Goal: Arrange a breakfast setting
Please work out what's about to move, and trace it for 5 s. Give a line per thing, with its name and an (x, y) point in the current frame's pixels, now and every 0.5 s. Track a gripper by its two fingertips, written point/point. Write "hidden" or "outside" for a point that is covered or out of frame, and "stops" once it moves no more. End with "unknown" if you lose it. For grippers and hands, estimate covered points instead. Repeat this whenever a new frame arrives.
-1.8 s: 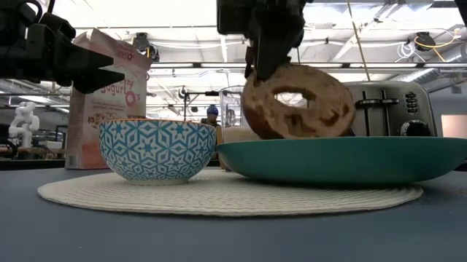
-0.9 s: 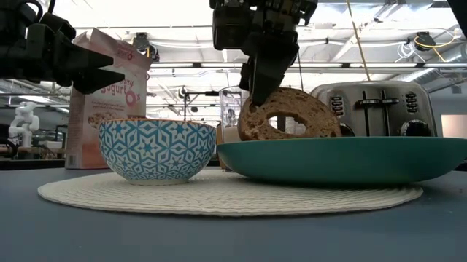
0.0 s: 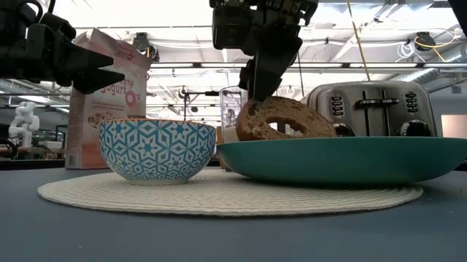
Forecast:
robot's right gripper: (252, 95)/(249, 109) (253, 101)/(250, 114) (299, 47)/(293, 67) outside outside outside stops

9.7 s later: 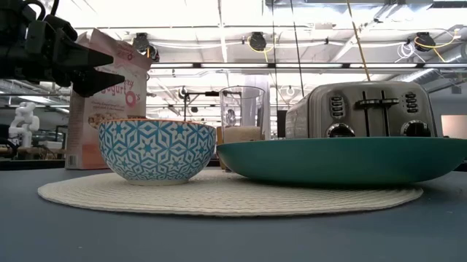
dark red fruit: hidden hidden hidden hidden hidden (351, 68) (343, 90) (340, 113) (340, 131) (343, 133) (346, 134)
robot's right gripper: outside outside outside outside outside/(368, 4) (323, 39)/(338, 50) (310, 74)/(317, 90) (315, 104)/(321, 114) (312, 132)/(319, 138) stops

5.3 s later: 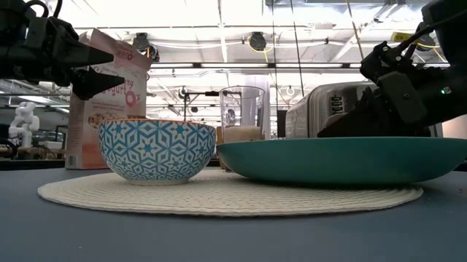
robot's right gripper: (311, 131)/(319, 138) (309, 118)/(316, 127) (306, 85)/(312, 98) (306, 44)/(310, 64) (274, 11)/(288, 28) (257, 11)/(276, 21) (253, 31)/(271, 42) (239, 60)/(257, 73) (225, 94)/(246, 101) (224, 119)/(245, 125) (219, 119)/(240, 127)

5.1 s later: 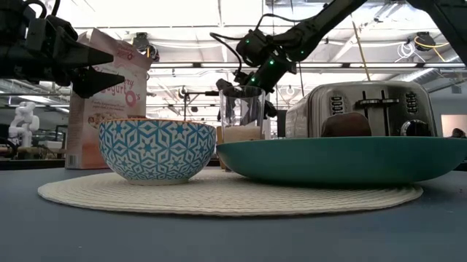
robot's right gripper: (220, 119)/(240, 126) (214, 120)/(234, 128) (216, 124)/(236, 131) (218, 129)/(234, 134) (219, 127)/(231, 131) (219, 127)/(229, 130) (222, 128)/(227, 130) (223, 128)/(226, 129) (224, 128)/(225, 129) stops

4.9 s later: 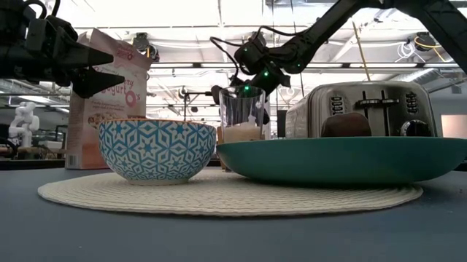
metal spoon: (231, 133) (232, 115) (218, 90) (204, 64) (192, 45) (186, 38) (186, 38) (186, 38) (186, 37) (186, 38) (181, 40)
robot's left gripper: (125, 80)/(114, 60) (125, 80)/(114, 60) (125, 72)/(114, 49) (125, 66)/(114, 39) (125, 57)/(112, 22) (138, 58)/(127, 22) (160, 39)/(152, 4) (192, 55)/(195, 28) (192, 48)/(193, 38) (192, 48)/(192, 46) (191, 49)/(191, 47)
robot's right gripper: (223, 126)/(224, 126) (224, 112)/(224, 112) (216, 78)/(216, 79) (198, 57)/(199, 58) (183, 34)/(183, 35) (177, 26)/(177, 27) (177, 26)/(177, 27) (177, 26)/(177, 27) (177, 26)/(177, 27) (176, 26)/(177, 27) (176, 26)/(179, 34)

